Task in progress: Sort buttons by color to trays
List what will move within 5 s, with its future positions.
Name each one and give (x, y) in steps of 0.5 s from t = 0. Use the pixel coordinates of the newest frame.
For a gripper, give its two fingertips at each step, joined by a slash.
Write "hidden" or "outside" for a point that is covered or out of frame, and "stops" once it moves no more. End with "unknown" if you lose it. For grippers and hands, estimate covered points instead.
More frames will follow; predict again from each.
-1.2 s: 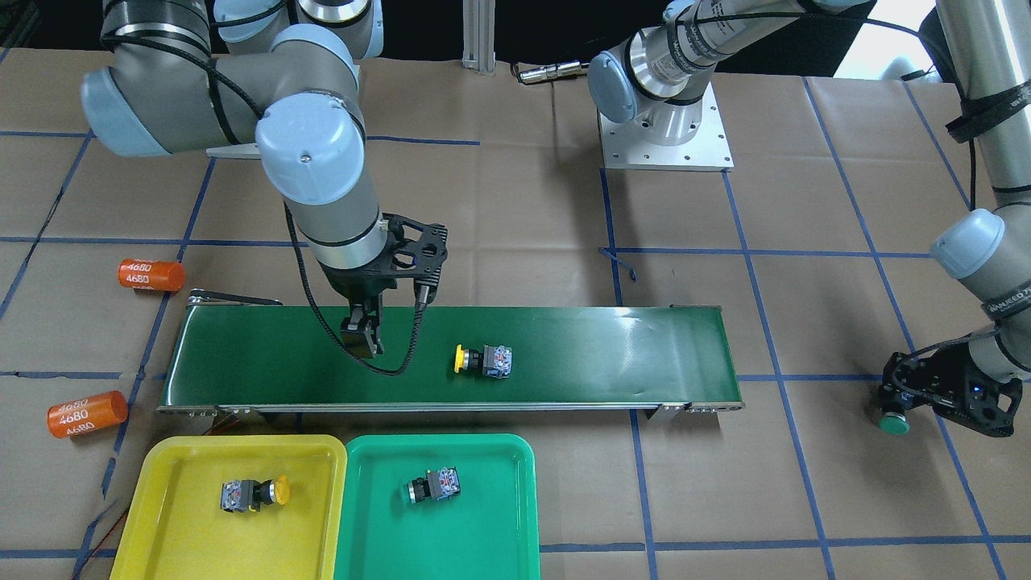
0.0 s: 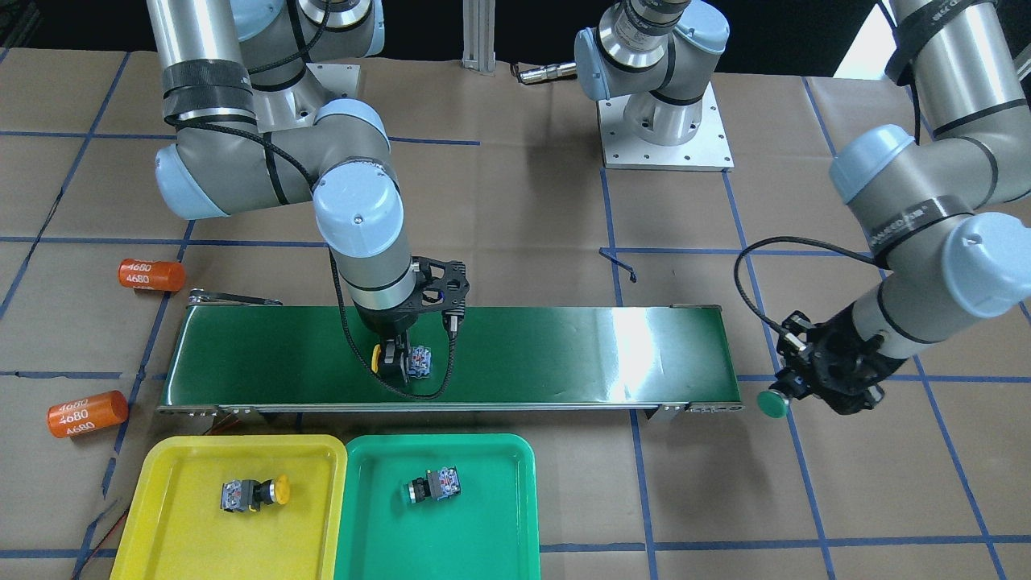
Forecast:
yellow-capped push button: (403, 361) (338, 368) (273, 376) (250, 416) (251, 474) (252, 533) (253, 556) stops
green-capped push button: (781, 395) (725, 371) (669, 347) (629, 339) (598, 340) (567, 341) (533, 342) (498, 342) (464, 342) (429, 345) (390, 347)
robot's left gripper: (798, 392)/(781, 374) (705, 368)/(695, 346) (669, 350)/(664, 329) (672, 364)/(663, 327) (699, 350)/(663, 297) (708, 283)/(643, 253) (718, 232)/(646, 217) (724, 208)/(650, 197) stops
robot's right gripper: (408, 324)/(404, 377) (372, 347)/(369, 377) (299, 358)/(295, 385) (224, 429)/(217, 460) (242, 532)/(236, 567) (243, 486)/(233, 555) (261, 344)/(249, 417) (324, 281)/(306, 345) (408, 287)/(393, 347) (440, 316)/(427, 371) (408, 328)/(397, 376)

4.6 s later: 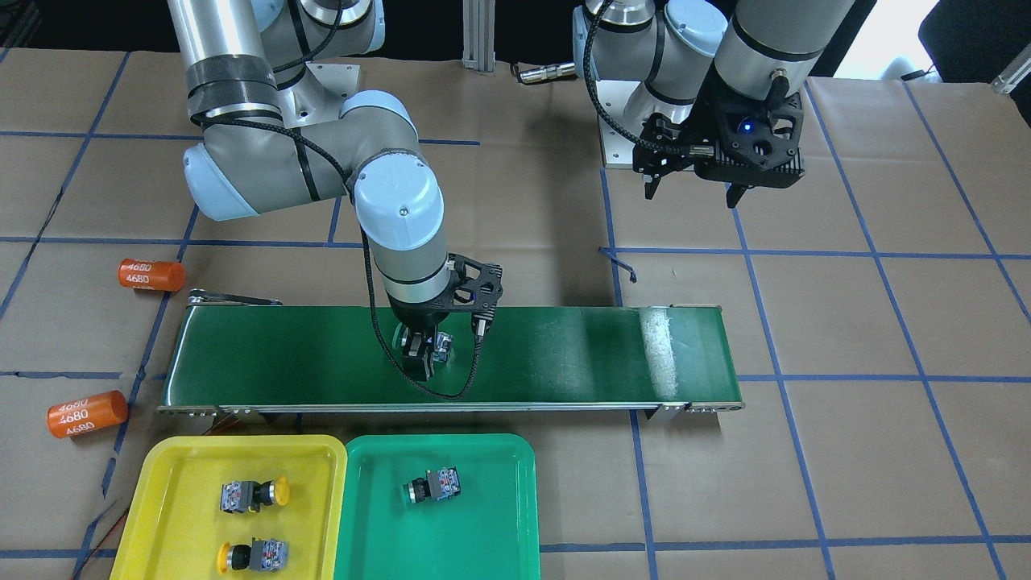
green-capped push button: (425, 345) (385, 348) (345, 351) (323, 379) (343, 467) (397, 530) (430, 547) (448, 557) stops
robot's right gripper: (438, 317)/(425, 371) (405, 329)/(394, 376) (366, 347)/(362, 367) (326, 363)/(320, 385) (341, 455)/(337, 481) (407, 519)/(407, 546) (418, 490)/(418, 554) (347, 393)/(340, 469) (281, 246)/(259, 316) (298, 178)/(233, 223) (293, 183)/(205, 195)

